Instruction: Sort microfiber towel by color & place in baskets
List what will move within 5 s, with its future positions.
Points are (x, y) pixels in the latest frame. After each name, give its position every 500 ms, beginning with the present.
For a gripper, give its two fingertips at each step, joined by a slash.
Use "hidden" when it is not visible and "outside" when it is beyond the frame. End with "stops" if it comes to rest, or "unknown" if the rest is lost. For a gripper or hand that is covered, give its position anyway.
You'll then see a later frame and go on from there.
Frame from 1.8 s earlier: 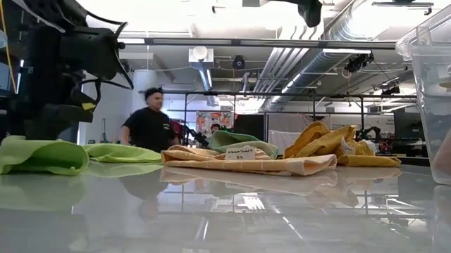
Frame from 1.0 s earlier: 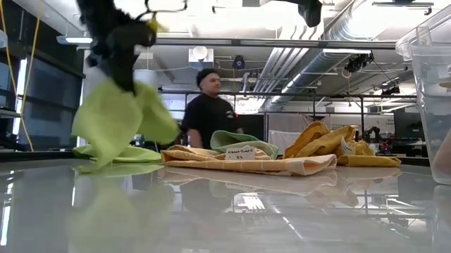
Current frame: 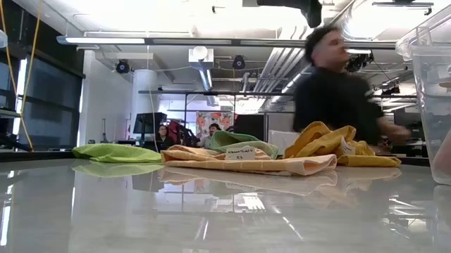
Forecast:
robot's right gripper: outside/(258, 2) outside/(256, 17) (248, 5)/(254, 22) (248, 5)/(254, 23) (248, 5)/(254, 23) (248, 5)/(255, 24) (248, 5)/(255, 24) (251, 11)/(257, 30) stops

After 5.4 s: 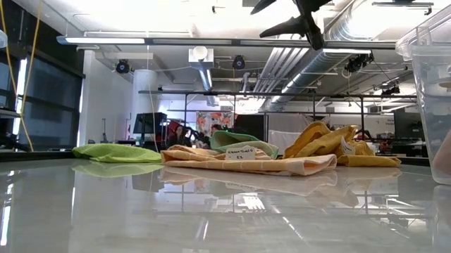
light orange checked towel: (247, 162) (247, 162) (247, 162) (247, 161) (249, 159) (245, 118) (288, 57) (383, 39) (408, 81) (408, 113) (403, 110)
robot's left gripper: outside (188, 23)/(193, 14) (189, 51)/(196, 45) (190, 63)/(197, 58) (197, 67)/(202, 62) (188, 73)/(189, 69) (189, 72)/(189, 68) (190, 73)/(190, 69) (196, 68)/(197, 64) (200, 65)/(201, 61) (203, 62)/(204, 58)
robot's right gripper: (251, 16)/(260, 34) (268, 48)/(280, 62) (269, 71)/(279, 81) (268, 113)/(266, 123) (287, 182)/(288, 181) (267, 100)/(267, 101) outside outside outside outside outside

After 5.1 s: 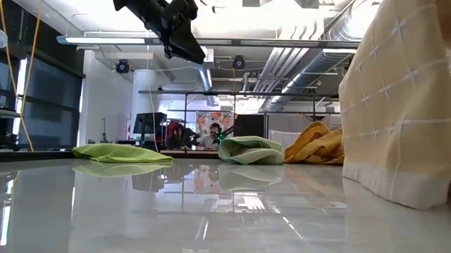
light orange checked towel: (402, 110) (402, 110) (402, 110) (403, 112) (404, 115) (405, 116) (405, 116) (405, 116) (403, 91) (412, 43) (418, 39)
robot's right gripper: outside outside outside outside outside outside/(390, 9) (326, 43)/(340, 60) (340, 72)/(356, 92) (345, 76)/(351, 88) outside outside

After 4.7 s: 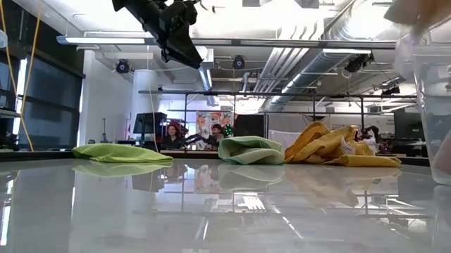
light orange checked towel: (421, 14) (417, 48) hidden hidden hidden hidden hidden hidden hidden hidden hidden
clear plastic basket: (433, 90) (433, 90) (433, 90) (432, 89) (432, 87) (428, 73) (435, 73) (437, 79) stops
robot's left gripper: (199, 67)/(201, 62) (200, 66)/(201, 62) (200, 67)/(201, 62) (200, 67)/(201, 62) (201, 65)/(203, 61) (207, 47)/(209, 42) (212, 40)/(215, 35) (222, 22)/(225, 16) (211, 41)/(214, 36) (198, 54)/(201, 51) (192, 60)/(195, 57)
robot's right gripper: outside outside outside outside outside outside outside outside (364, 33)/(367, 40) (322, 105)/(331, 109) (324, 155)/(335, 154)

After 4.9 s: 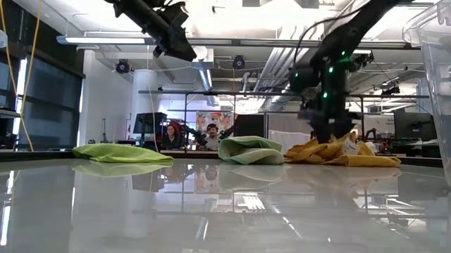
mustard yellow towel: (338, 153) (340, 155) (358, 147) hidden hidden hidden hidden hidden hidden hidden hidden
clear plastic basket: (437, 79) (437, 79) (437, 79) (437, 79) (437, 79) (434, 73) (430, 66) (437, 34) (441, 22) (441, 25) (442, 27)
robot's left gripper: (193, 59)/(195, 57) (191, 64)/(194, 61) (186, 74)/(188, 72) (190, 70)/(192, 68) (192, 69)/(194, 67) (194, 67)/(196, 65) (193, 67)/(195, 65) (199, 61)/(201, 59) (204, 56)/(206, 53) stops
robot's right gripper: (323, 149)/(337, 148) (336, 165)/(337, 165) (345, 142)/(346, 142) (350, 51)/(350, 52) outside outside outside outside outside outside outside

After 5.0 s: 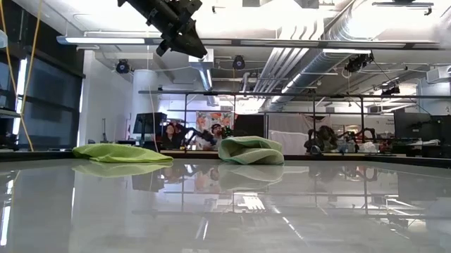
clear plastic basket: (442, 27) hidden hidden hidden hidden hidden hidden (447, 18) hidden hidden hidden
robot's left gripper: (203, 56)/(206, 54) (203, 56)/(206, 54) (203, 56)/(206, 54) (203, 56)/(206, 54) (203, 56)/(206, 54) (203, 56)/(206, 54) (203, 56)/(206, 54) (203, 56)/(206, 54) (203, 56)/(206, 54) (204, 56)/(206, 53) (171, 75)/(174, 74)

